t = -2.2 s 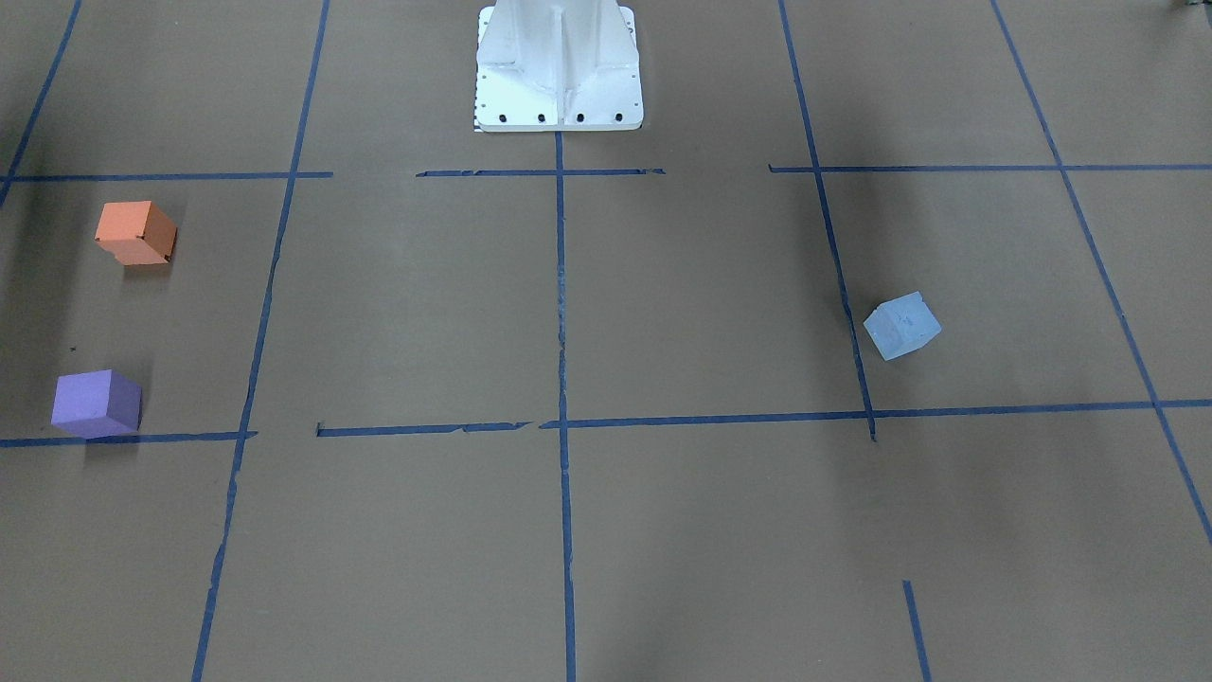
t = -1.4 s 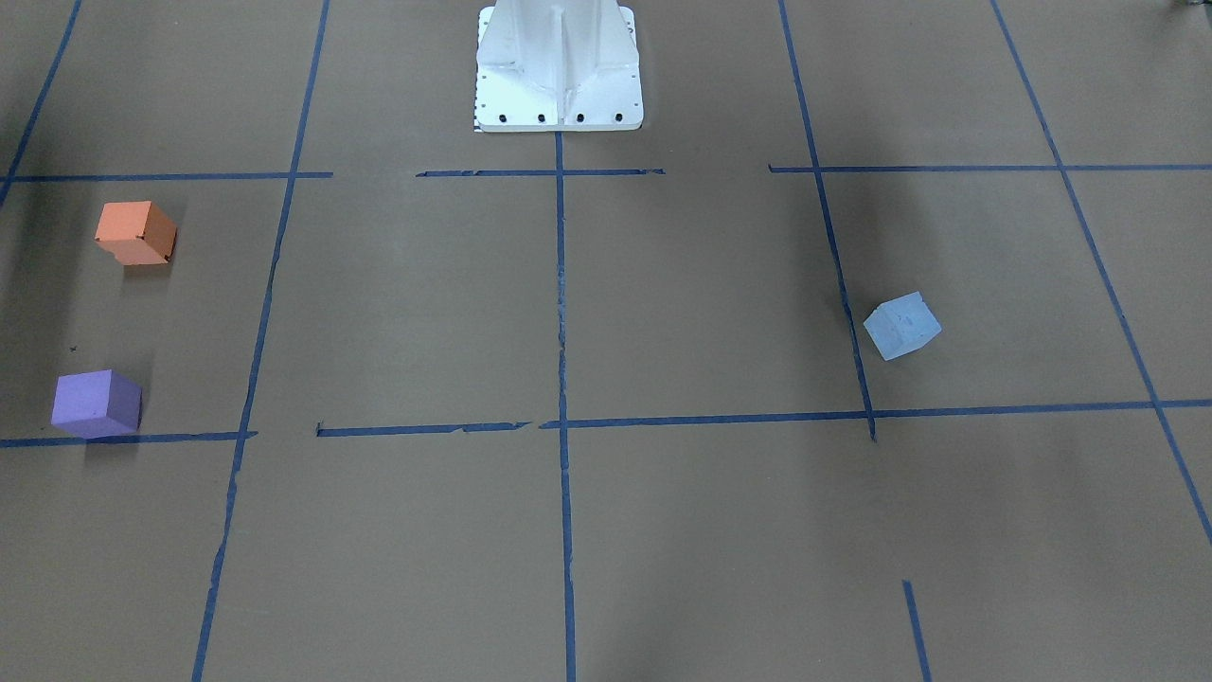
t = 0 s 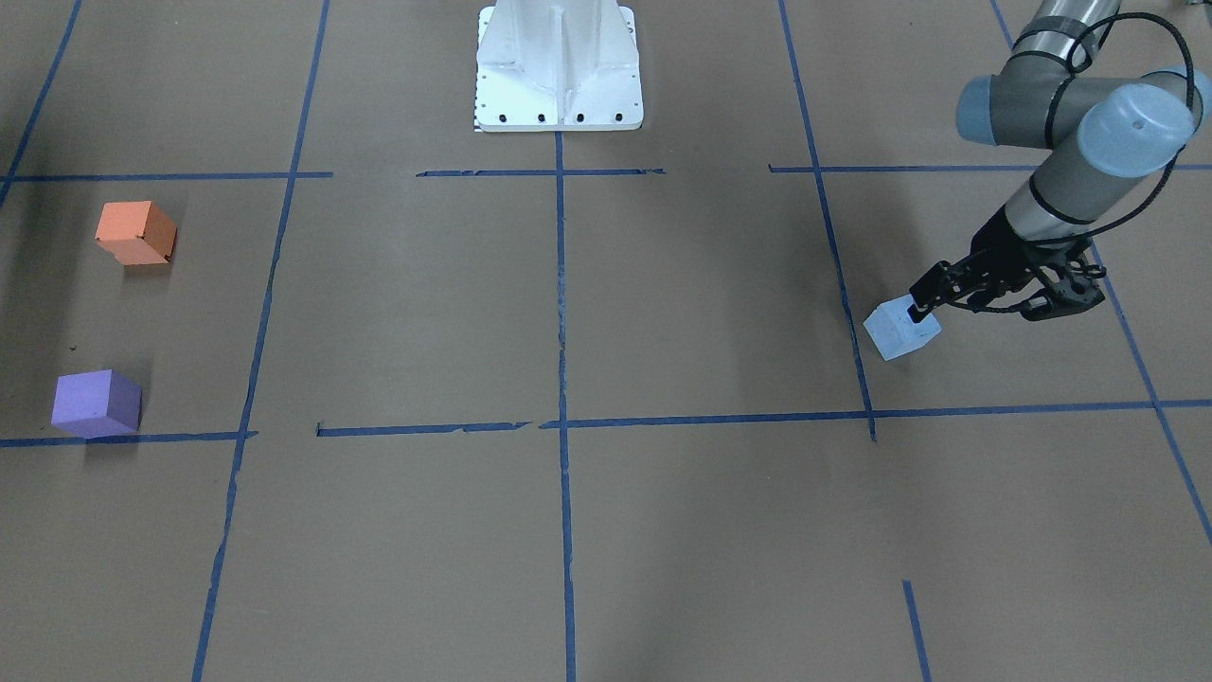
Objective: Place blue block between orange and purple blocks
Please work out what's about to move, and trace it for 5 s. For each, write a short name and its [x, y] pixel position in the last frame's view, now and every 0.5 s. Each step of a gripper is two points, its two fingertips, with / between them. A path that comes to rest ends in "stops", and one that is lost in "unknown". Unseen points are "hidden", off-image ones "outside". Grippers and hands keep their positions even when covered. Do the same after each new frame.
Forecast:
light blue block: [901, 326] [901, 326] [901, 326] [868, 327] [750, 330] [631, 333] [586, 332] [570, 332] stops
robot's left gripper: [967, 311]/[913, 318] [933, 314]/[878, 324] [916, 317]/[862, 329] [910, 323]/[872, 332] [833, 333]/[790, 340] [658, 322]/[612, 322] [583, 318]/[530, 316] [648, 317]/[576, 316] [885, 334]/[805, 326] [1139, 329]/[1057, 313] [1176, 313]/[1098, 301]
robot's right gripper: outside outside outside outside outside outside outside outside outside [93, 307]/[6, 329] [419, 302]/[345, 318]

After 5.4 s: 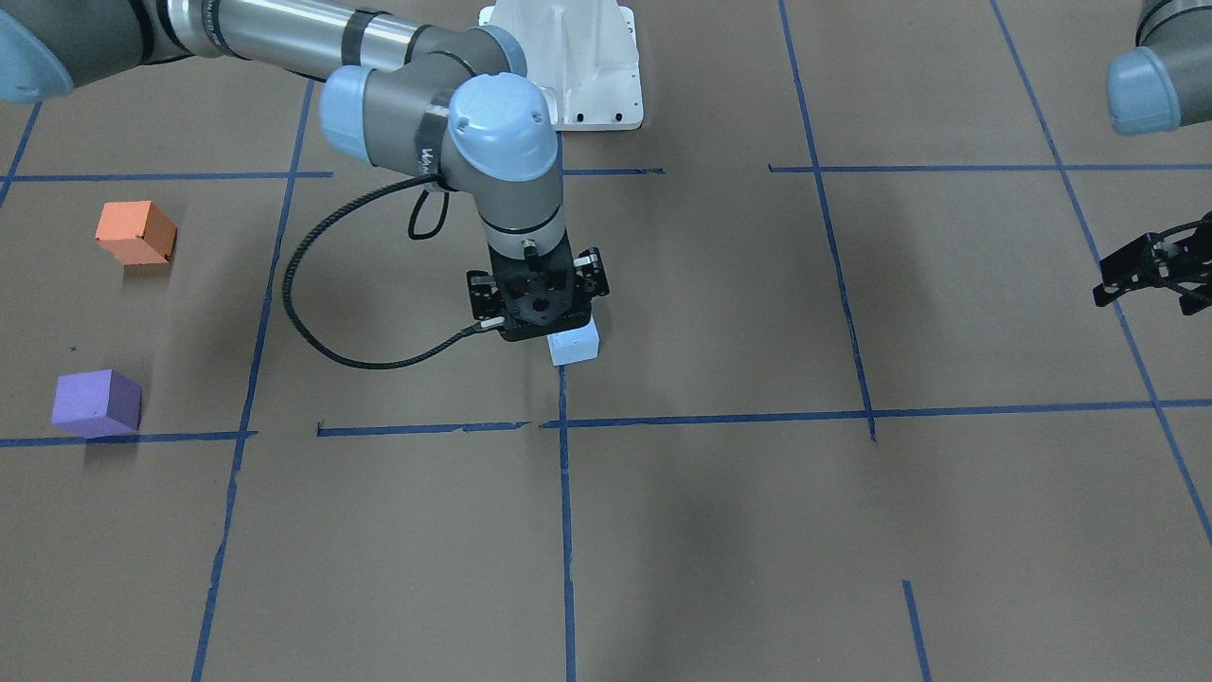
light blue block: [570, 332] [570, 332] [570, 332] [570, 332] [479, 339] [355, 349] [174, 337] [159, 329] [144, 321] stops
robot's left gripper: [1177, 312]/[1098, 302] [1177, 311]/[1098, 302] [1176, 311]/[1098, 302] [1176, 311]/[1098, 302] [1176, 311]/[1098, 302] [1176, 311]/[1098, 302] [1176, 310]/[1098, 300] [1176, 309]/[1098, 299] [1176, 310]/[1098, 300] [1176, 311]/[1098, 301] [1210, 306]/[1131, 295]
robot's right gripper: [569, 308]/[501, 322] [593, 314]/[529, 327] [590, 324]/[528, 337] [585, 333]/[542, 342] [541, 349]/[504, 355] [355, 352]/[313, 355] [161, 330]/[117, 334] [129, 319]/[87, 320] [157, 314]/[94, 319] [84, 312]/[1, 322] outside

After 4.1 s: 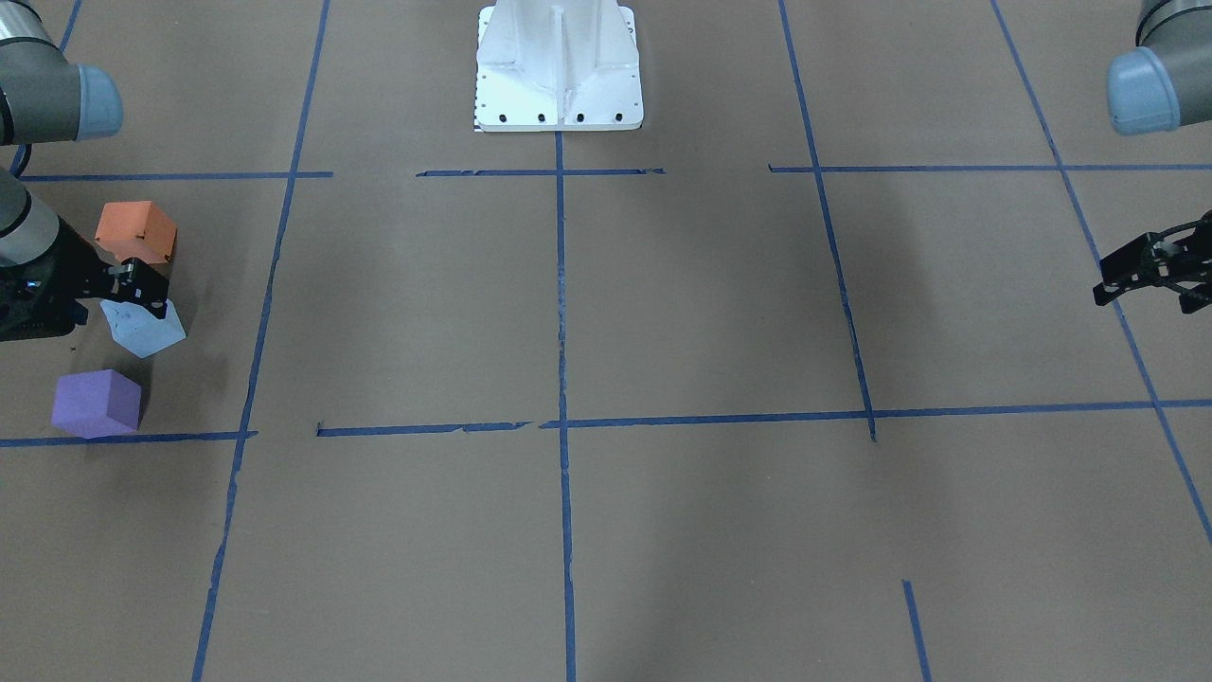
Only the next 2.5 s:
robot's left gripper: [1176, 310]/[1098, 300] [1176, 310]/[1099, 301] outside/[1152, 292] outside outside outside
robot's right gripper: [160, 313]/[88, 318] [55, 311]/outside outside outside stops

